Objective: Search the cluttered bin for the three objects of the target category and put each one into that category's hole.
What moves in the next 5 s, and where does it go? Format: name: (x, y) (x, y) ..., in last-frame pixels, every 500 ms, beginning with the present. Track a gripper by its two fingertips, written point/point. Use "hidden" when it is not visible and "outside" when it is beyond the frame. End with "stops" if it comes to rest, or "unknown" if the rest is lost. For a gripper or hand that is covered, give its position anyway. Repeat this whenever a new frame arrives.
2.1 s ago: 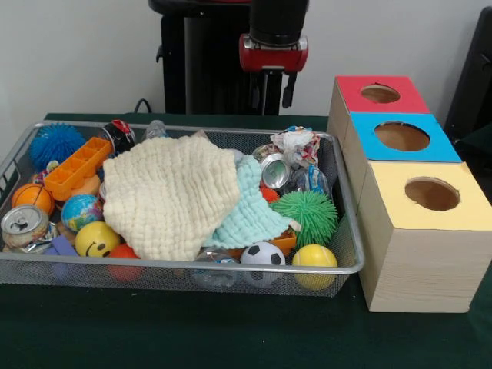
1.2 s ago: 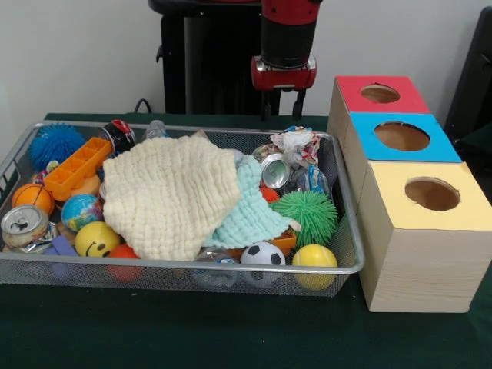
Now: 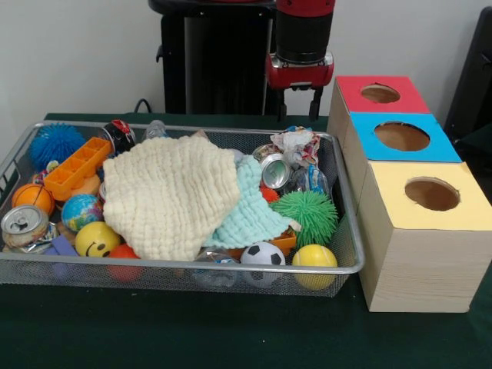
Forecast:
gripper: (307, 121)/(285, 123) (307, 130)/(285, 132) (308, 135)/(286, 137) (307, 131)/(286, 133) (305, 124)/(282, 125) (300, 118)/(275, 119) (302, 125)/(277, 126) (306, 144)/(282, 145) (307, 152)/(283, 153) (309, 155)/(285, 156) (312, 156)/(291, 156)

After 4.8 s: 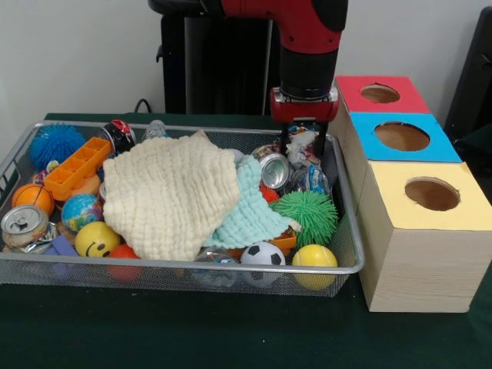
crumpled colorful paper: (301, 149) (300, 150) (298, 144) (296, 121) (300, 90) (324, 109) (357, 153) (397, 166) (432, 170) (452, 176) (461, 179)
crushed gold can: (271, 167) (274, 168) (274, 168) (272, 171) (278, 176) stops
gripper: (310, 155)/(286, 156) (307, 156)/(296, 156) (299, 155)/(299, 155) (302, 125)/(302, 125) (310, 85)/(310, 85) (326, 94)/(326, 94) (363, 149)/(363, 149) (402, 173)/(402, 173) (439, 171)/(439, 171) (464, 178)/(464, 178) (472, 191)/(472, 191)

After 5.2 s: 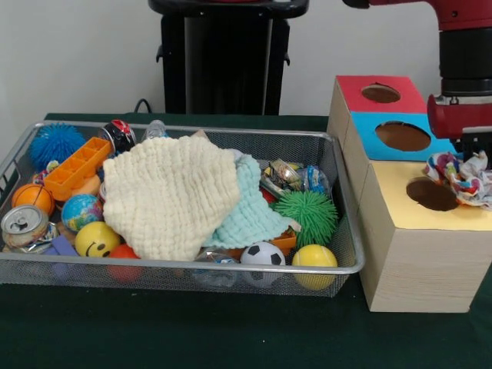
crumpled colorful paper: (464, 179) (460, 178) (441, 175) (440, 173) (423, 181) (417, 184) (421, 192) (420, 199) stops
gripper: (472, 191)/(472, 191) (465, 188)/(465, 188) (450, 178)/(450, 178) (448, 177)/(448, 177) (425, 192)/(425, 192) (418, 200)/(418, 200) (417, 223)/(417, 223) (417, 238)/(417, 238) (433, 241)/(408, 239) (433, 241)/(408, 239) (433, 236)/(408, 234)

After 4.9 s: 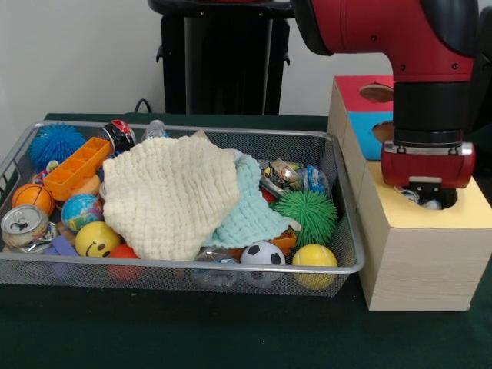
crumpled colorful paper: (419, 200) (422, 196) (422, 193) (422, 192) (423, 190) (426, 191) (425, 191) (431, 194) stops
gripper: (433, 239)/(408, 237) (425, 217)/(425, 217) (424, 207)/(424, 207) (420, 206)/(420, 206) (424, 199)/(424, 199) (448, 196)/(414, 194) (446, 196)/(412, 194) (447, 177)/(412, 175) (455, 148)/(418, 147) (449, 141)/(411, 139) (399, 132)/(363, 129)

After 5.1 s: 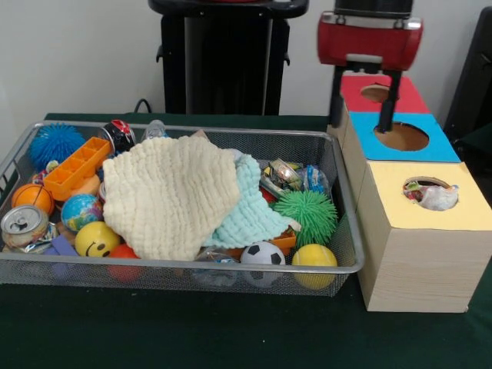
cream cloth: (171, 195) (171, 195) (171, 195) (171, 195) (175, 194) (182, 192) (187, 192) (189, 191) (189, 189) (224, 171) (276, 137)
mint blue cloth: (242, 206) (242, 206) (242, 206) (242, 206) (244, 208) (247, 210) (250, 207) (250, 203) (252, 198) (281, 167) (329, 133)
gripper: (382, 131)/(346, 127) (276, 127)/(242, 120) (202, 140)/(170, 132) (194, 167)/(164, 160) (224, 208)/(194, 204) (249, 218)/(222, 216) (259, 217)/(232, 214) (238, 211)/(237, 211) (240, 204)/(240, 204) (275, 151)/(274, 151) (320, 99)/(320, 99)

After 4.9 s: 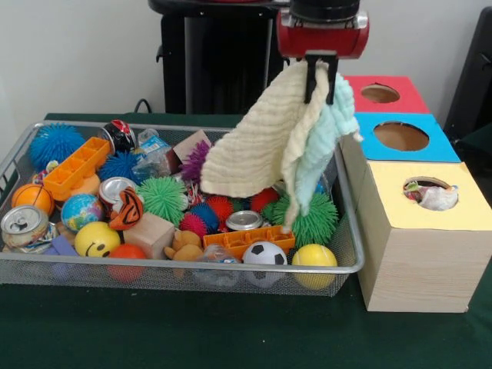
cream cloth: (269, 142) (304, 116) (307, 111) (302, 121) (300, 131) (298, 140) (294, 159) (292, 171) stops
mint blue cloth: (323, 138) (352, 113) (356, 108) (348, 119) (345, 128) (341, 135) (333, 148) (301, 158) stops
gripper: (312, 108)/(311, 108) (344, 78)/(343, 78) (349, 72)/(348, 72) (343, 83)/(342, 83) (337, 97)/(336, 97) (337, 98)/(336, 98) (350, 100)/(321, 100) (348, 104)/(318, 104) (325, 101)/(295, 100) (245, 103)/(214, 99) (147, 152)/(119, 144)

